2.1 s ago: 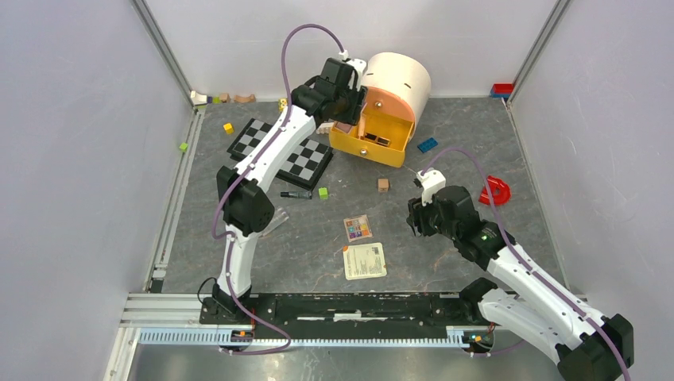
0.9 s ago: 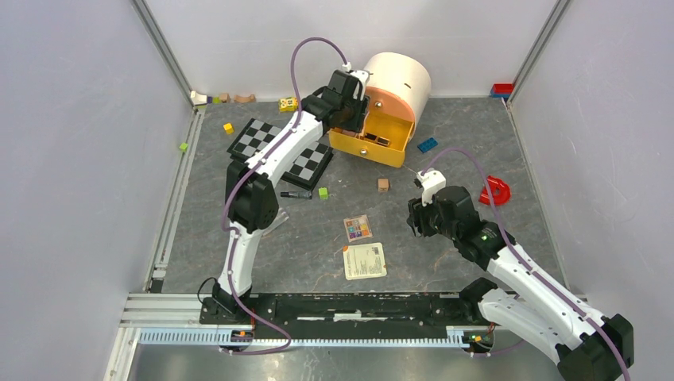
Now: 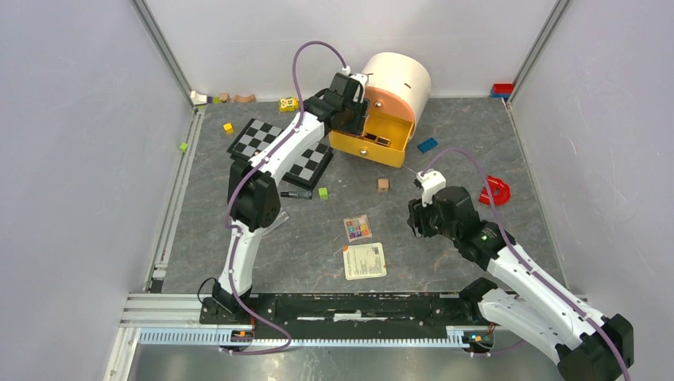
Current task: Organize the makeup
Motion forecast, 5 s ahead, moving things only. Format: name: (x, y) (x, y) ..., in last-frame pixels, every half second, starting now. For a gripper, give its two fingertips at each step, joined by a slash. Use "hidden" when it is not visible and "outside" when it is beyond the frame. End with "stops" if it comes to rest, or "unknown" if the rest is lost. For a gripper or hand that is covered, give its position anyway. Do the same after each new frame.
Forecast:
robot's left gripper: (348, 126)/(362, 130) (348, 123)/(366, 127) (346, 107)/(366, 112) (318, 175)/(347, 177) (332, 220)/(360, 218) (340, 223)/(367, 221) (349, 225)/(377, 221) (346, 229)/(372, 226) (349, 233)/(371, 232) (345, 228)/(368, 229) (355, 166)/(379, 167)
robot's right gripper: (409, 220)/(421, 214) (409, 221)/(422, 215) (408, 217)/(422, 210) (411, 213)/(428, 207) (416, 210)/(435, 205) (416, 212)/(436, 207) (417, 214)/(437, 209) stops

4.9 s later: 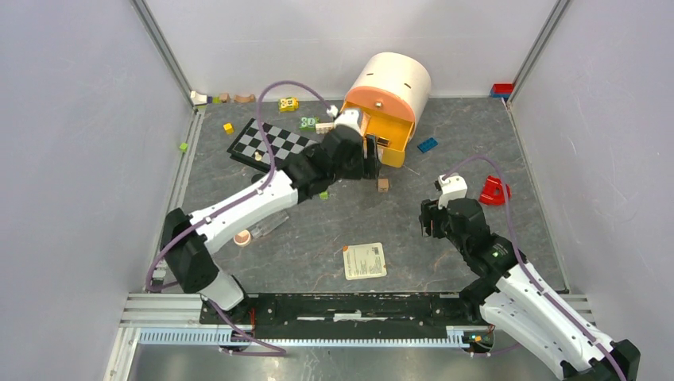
robot's left gripper: (356, 164)/(379, 165) (375, 126)/(398, 129) (371, 126)/(393, 130) (373, 131)/(395, 135) (373, 135)/(394, 138) (374, 135)/(395, 139) (373, 135)/(395, 140) (373, 131)/(397, 136) (375, 113)/(401, 118) (353, 110)/(382, 116) (298, 179)/(325, 179)
robot's right gripper: (420, 216)/(440, 211) (422, 218)/(442, 213) (423, 218)/(443, 213) (423, 218)/(443, 213) (424, 218)/(444, 213) (425, 218)/(445, 213) (425, 218)/(445, 213) (425, 218)/(445, 214) (425, 219)/(446, 214) (423, 219)/(443, 214) (403, 222)/(421, 215)

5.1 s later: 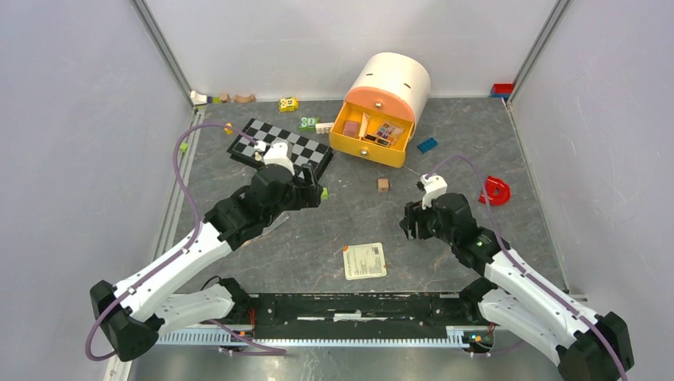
robot's left gripper: (293, 189)/(320, 187) (274, 198)/(292, 186) (280, 201)/(291, 187) (286, 199)/(294, 185) (290, 196)/(295, 187) (288, 197)/(291, 192) (271, 186)/(274, 182) (275, 168)/(279, 163) (287, 194)/(296, 186) (291, 198)/(301, 189) (293, 198)/(301, 191)
robot's right gripper: (401, 222)/(418, 216) (400, 222)/(417, 216) (404, 223)/(421, 217) (406, 223)/(424, 217) (408, 224)/(426, 217) (409, 224)/(428, 218) (409, 223)/(428, 217) (410, 223)/(429, 217) stops

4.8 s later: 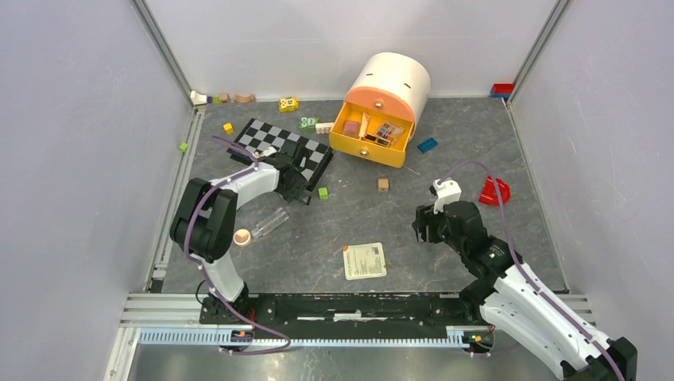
slim black makeup tube: (297, 196) (293, 199) (291, 201) hidden (344, 117) (370, 124) (375, 126) stops
robot's left gripper: (293, 198)/(302, 189) (295, 197)/(299, 194) (284, 195)/(287, 193) (297, 143)/(299, 140) (355, 114)/(358, 112) (370, 126)/(373, 124) (372, 130)/(377, 126) (371, 130)/(379, 123) (355, 104)/(366, 98) (262, 169)/(276, 159) (248, 206)/(264, 192)

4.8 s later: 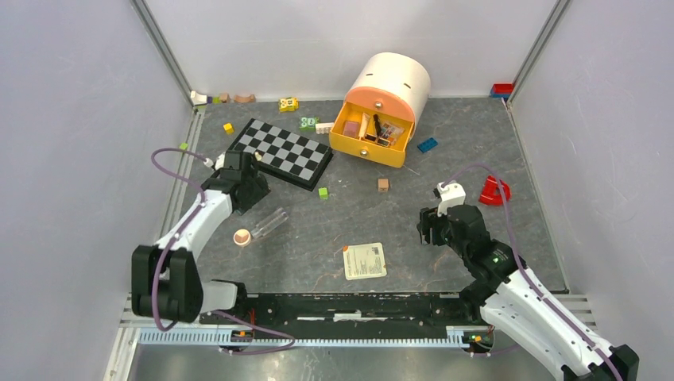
round black jar: hidden hidden (259, 182) (258, 183) (262, 183) (274, 180) hidden hidden hidden hidden hidden
robot's left gripper: (250, 205)/(265, 192) (247, 201)/(265, 185) (248, 187)/(266, 172) (250, 189)/(263, 179) (250, 191)/(261, 182) (280, 180)/(293, 173) (327, 138)/(341, 133) (358, 127)/(372, 124) (374, 130)/(388, 130) (389, 137)/(402, 139) (385, 140)/(401, 143)

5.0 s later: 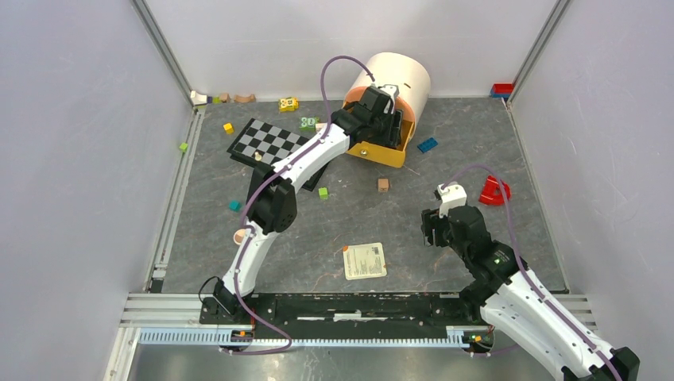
round peach jar: (242, 238) (242, 238) (242, 238) (242, 238) (242, 238) (242, 238) (242, 238) (243, 238) (243, 238) (243, 231) (244, 198)
robot's left gripper: (384, 140)/(401, 143) (383, 138)/(403, 141) (377, 118)/(399, 121) (320, 149)/(345, 152) (251, 177)/(279, 171) (235, 236)/(253, 215) (231, 245)/(247, 220) (235, 243)/(248, 222) (237, 244)/(248, 226) (238, 241)/(246, 228) (233, 203)/(242, 190)

